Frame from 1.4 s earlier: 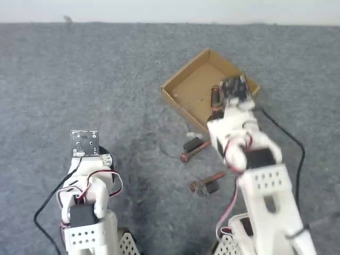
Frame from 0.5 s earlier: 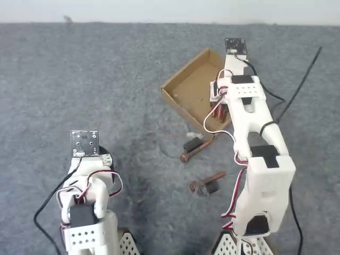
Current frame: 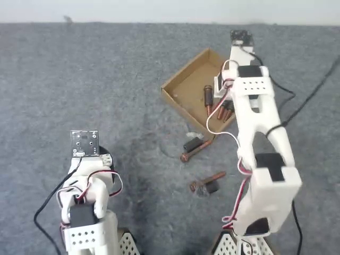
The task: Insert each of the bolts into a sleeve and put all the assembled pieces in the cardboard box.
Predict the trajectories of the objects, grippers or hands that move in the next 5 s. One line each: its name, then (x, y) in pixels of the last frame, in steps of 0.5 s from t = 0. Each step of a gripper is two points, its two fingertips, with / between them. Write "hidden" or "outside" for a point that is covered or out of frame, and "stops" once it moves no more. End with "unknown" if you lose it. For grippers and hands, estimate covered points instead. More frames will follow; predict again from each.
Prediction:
left gripper: (98, 148)/(101, 148) (98, 148)/(101, 148) (98, 148)/(101, 148) (98, 148)/(101, 148) (98, 148)/(101, 148) (98, 148)/(101, 148) (98, 148)/(101, 148) (98, 148)/(101, 148) (98, 148)/(101, 148) (98, 148)/(101, 148) (108, 149)/(112, 149)
right gripper: (222, 95)/(235, 96) (218, 132)/(229, 127) (214, 170)/(222, 158) (211, 193)/(217, 177) (211, 194)/(212, 178) (211, 194)/(210, 181) (211, 193)/(210, 182) (217, 188)/(217, 179) (225, 180)/(230, 174) (234, 173)/(242, 168) (245, 168)/(254, 166)

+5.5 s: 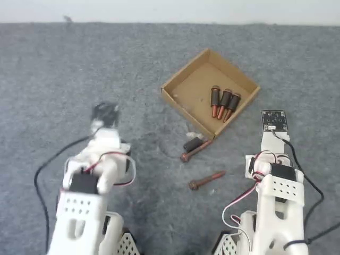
copper bolt: (206, 181) (206, 181) (205, 181) (205, 181) hidden hidden hidden (155, 172) (156, 169) hidden (161, 154)
left gripper: (119, 150)/(123, 150) (171, 167)/(181, 177) (194, 176)/(203, 188) (193, 177)/(199, 187) (181, 174)/(185, 182) (168, 170)/(171, 178) (156, 166)/(157, 177) (147, 161)/(145, 177) (150, 159)/(152, 169) (154, 157)/(160, 165) (151, 152)/(159, 156)

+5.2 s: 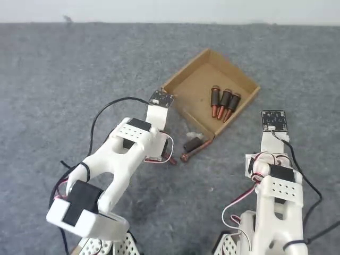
copper bolt: (161, 154) (158, 157) (158, 158) (158, 158) (157, 158) (157, 159) (156, 158) (154, 158) (152, 159) (152, 159) (149, 157)
left gripper: (150, 150)/(159, 153) (145, 150)/(160, 153) (147, 158)/(164, 161) (147, 157)/(161, 159) (144, 158)/(159, 160) (142, 160)/(157, 161) (141, 160)/(156, 160) (143, 157)/(157, 157) (141, 156)/(155, 158) (142, 156)/(154, 156) (142, 149)/(150, 148)
right gripper: (257, 164)/(266, 164) (255, 165)/(265, 164) (255, 165)/(264, 164) (254, 165)/(264, 164) (253, 165)/(263, 164) (252, 165)/(262, 164) (251, 165)/(261, 164) (251, 165)/(261, 164) (251, 165)/(261, 164) (250, 165)/(259, 164) (249, 163)/(258, 162)

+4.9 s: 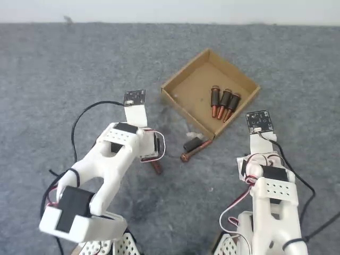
black sleeve: hidden hidden hidden (245, 130) (247, 103) (225, 101) (203, 99) (183, 108) (174, 126) (175, 138) (172, 145)
copper bolt: (151, 159) (141, 150) (131, 141) (123, 133) (122, 127) (124, 125) (125, 124) (125, 123) (125, 122) (125, 123) (131, 115)
left gripper: (143, 151)/(151, 150) (134, 143)/(142, 141) (125, 135)/(133, 133) (118, 127)/(126, 125) (117, 122)/(125, 119) (119, 121)/(127, 119) (120, 120)/(128, 119) (121, 120)/(129, 118) (121, 119)/(129, 117) (120, 120)/(128, 118) (126, 112)/(134, 111)
right gripper: (250, 165)/(259, 164) (246, 155)/(255, 154) (242, 145)/(252, 144) (240, 130)/(250, 130) (241, 104)/(253, 103) (219, 101)/(231, 100) (197, 99)/(209, 97) (177, 109)/(188, 105) (169, 127)/(179, 123) (169, 139)/(180, 133) (166, 147)/(176, 141)

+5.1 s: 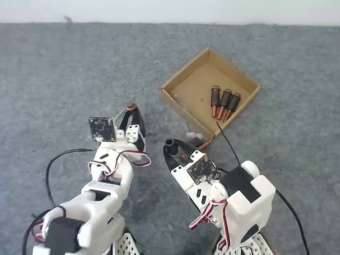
copper bolt: (132, 114) (139, 104) (152, 101) (165, 108) (163, 113) (164, 118) (167, 121) (167, 120) (167, 119) (167, 121) (169, 126)
left gripper: (127, 110)/(135, 109) (134, 101)/(142, 101) (147, 97)/(155, 97) (160, 103)/(169, 104) (157, 109)/(166, 110) (159, 113)/(167, 114) (161, 117)/(170, 118) (161, 116)/(170, 117) (161, 115)/(170, 116) (162, 116)/(170, 117) (162, 121)/(172, 122)

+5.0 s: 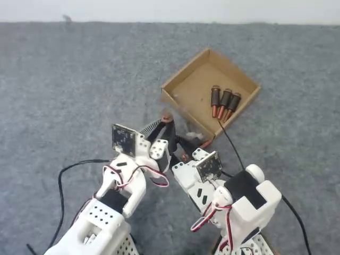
black sleeve: (172, 143) (173, 143) (174, 143) (175, 142) (175, 142) (177, 142) (178, 141) (180, 139) (188, 127) (201, 101) (205, 86)
copper bolt: (169, 126) (172, 132) (174, 138) (176, 141) (176, 141) (177, 141) (178, 140) (180, 138) (188, 127) (201, 101) (206, 87)
left gripper: (162, 121)/(172, 122) (163, 124)/(178, 130) (163, 128)/(185, 137) (160, 125)/(179, 134) (150, 113)/(154, 114) (132, 125)/(136, 126) (115, 138)/(118, 138) (102, 148)/(106, 148) (98, 154)/(101, 154) stops
right gripper: (166, 145)/(177, 139) (168, 144)/(178, 138) (169, 143)/(180, 138) (170, 143)/(181, 137) (170, 143)/(181, 137) (171, 142)/(182, 137) (172, 141)/(183, 136) (174, 140)/(185, 135) (182, 128)/(193, 125) (195, 102)/(207, 99) (199, 87)/(211, 84)

